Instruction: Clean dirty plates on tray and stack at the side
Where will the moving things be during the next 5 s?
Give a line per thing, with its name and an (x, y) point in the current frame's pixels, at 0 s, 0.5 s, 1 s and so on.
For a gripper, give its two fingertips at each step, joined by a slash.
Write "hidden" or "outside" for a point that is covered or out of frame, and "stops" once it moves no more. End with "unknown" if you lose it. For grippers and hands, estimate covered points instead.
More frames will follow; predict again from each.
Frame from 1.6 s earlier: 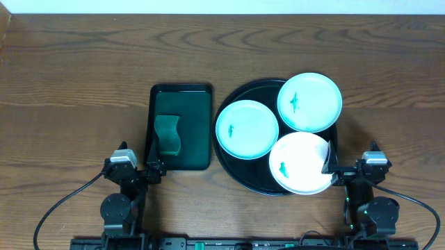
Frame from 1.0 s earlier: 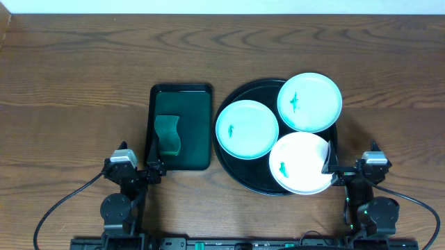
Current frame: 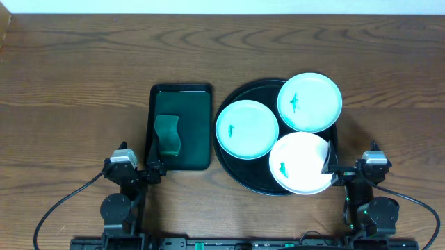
robot's left gripper: (126, 144)/(154, 142) (126, 144)/(154, 142) (126, 144)/(154, 142) (136, 145)/(163, 145) (121, 135)/(153, 137) (121, 113)/(154, 108) (139, 126)/(167, 116) (153, 130)/(154, 130) (154, 135)/(156, 135) (154, 137)/(155, 137) (149, 141)/(151, 141)
robot's right gripper: (330, 142)/(369, 142) (330, 142)/(369, 142) (330, 142)/(369, 142) (329, 142)/(366, 142) (338, 139)/(381, 135) (335, 116)/(377, 112) (315, 113)/(350, 114) (327, 116)/(327, 116) (316, 114)/(325, 114) (294, 116)/(302, 115) (285, 116)/(296, 115)

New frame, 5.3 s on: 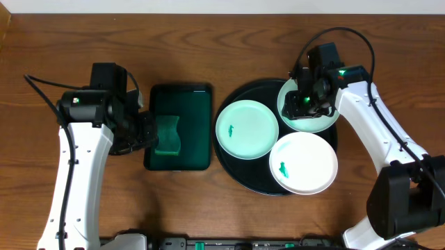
robot's left gripper: (149, 141)/(150, 141) (148, 139)/(150, 138) (148, 139)/(151, 138) (148, 138)/(151, 137) (148, 138)/(151, 137) (148, 137)/(151, 136) (153, 128)/(158, 127) (162, 126)/(172, 124) (162, 130)/(173, 128) (161, 132)/(172, 130) (167, 135)/(169, 134)
robot's right gripper: (283, 113)/(294, 112) (279, 112)/(289, 111) (280, 123)/(285, 123) (277, 126)/(282, 126) (276, 126)/(280, 126) stops

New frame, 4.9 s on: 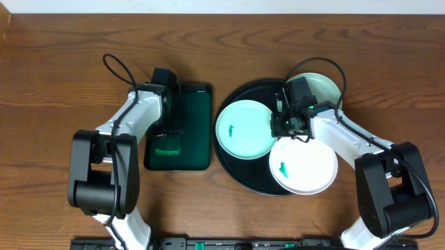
green sponge: (168, 136) (166, 135) (174, 130) (182, 126) (183, 128) (175, 120) (173, 119) (167, 125) (163, 127) (167, 126) (170, 126)
robot's left gripper: (165, 135)/(171, 134) (164, 130)/(166, 130) (164, 110)/(166, 110) (182, 120)/(184, 120) (180, 119)/(182, 118) (166, 105)/(168, 105) (169, 109)/(171, 109) (160, 118)/(161, 118) (158, 120)/(160, 120) (167, 119)/(169, 119) (168, 119)/(170, 119)

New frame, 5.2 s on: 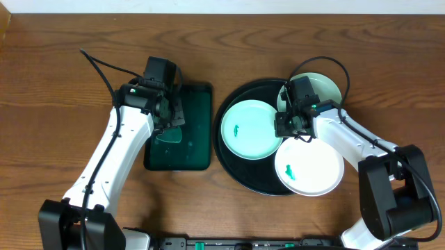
green sponge: (170, 126) (170, 126) (170, 124) (172, 122) (210, 115) (237, 122) (236, 129) (237, 129) (238, 130) (239, 129) (244, 129)
robot's left gripper: (168, 119)/(170, 119) (168, 118)/(170, 118) (168, 117)/(170, 116) (172, 112)/(174, 112) (214, 104)/(216, 104) (238, 116)/(240, 116) (235, 122)/(237, 122) (236, 123)/(237, 123) (236, 124)/(238, 124) (239, 125)/(240, 125) (249, 129)/(251, 129)

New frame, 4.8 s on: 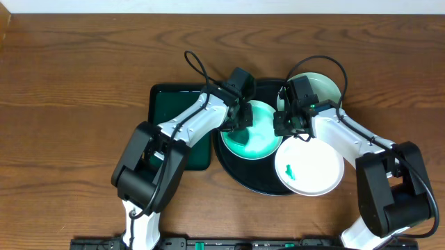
green sponge: (239, 130) (252, 127) (247, 130) (242, 132) (252, 137) (248, 127) (244, 126) (245, 133) (248, 136) (248, 136) (244, 134)
robot's left gripper: (243, 126)/(244, 126) (254, 118)/(255, 117) (240, 122)/(242, 122) (244, 127)/(245, 127) (259, 138)/(260, 138) (252, 110)/(253, 110) (245, 116)/(247, 116) (246, 129)/(247, 129) (249, 131)/(251, 131) (258, 124)/(260, 124) (242, 119)/(244, 119)

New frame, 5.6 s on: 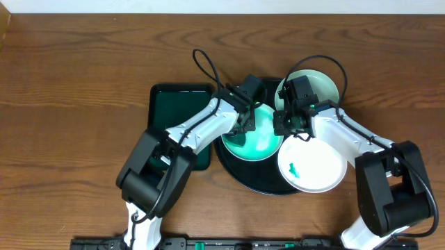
green sponge: (239, 132) (240, 132) (240, 132) (241, 133) (245, 135) (248, 135) (245, 136) (243, 136) (250, 138) (232, 136) (197, 132)
robot's left gripper: (239, 128)/(240, 128) (249, 133)/(251, 133) (245, 122)/(246, 122) (237, 129)/(239, 129) (250, 130)/(251, 130) (261, 131)/(263, 131) (239, 130)/(241, 130) (237, 133)/(239, 132) (256, 133)/(257, 133) (240, 123)/(241, 123) (180, 131)/(182, 131)

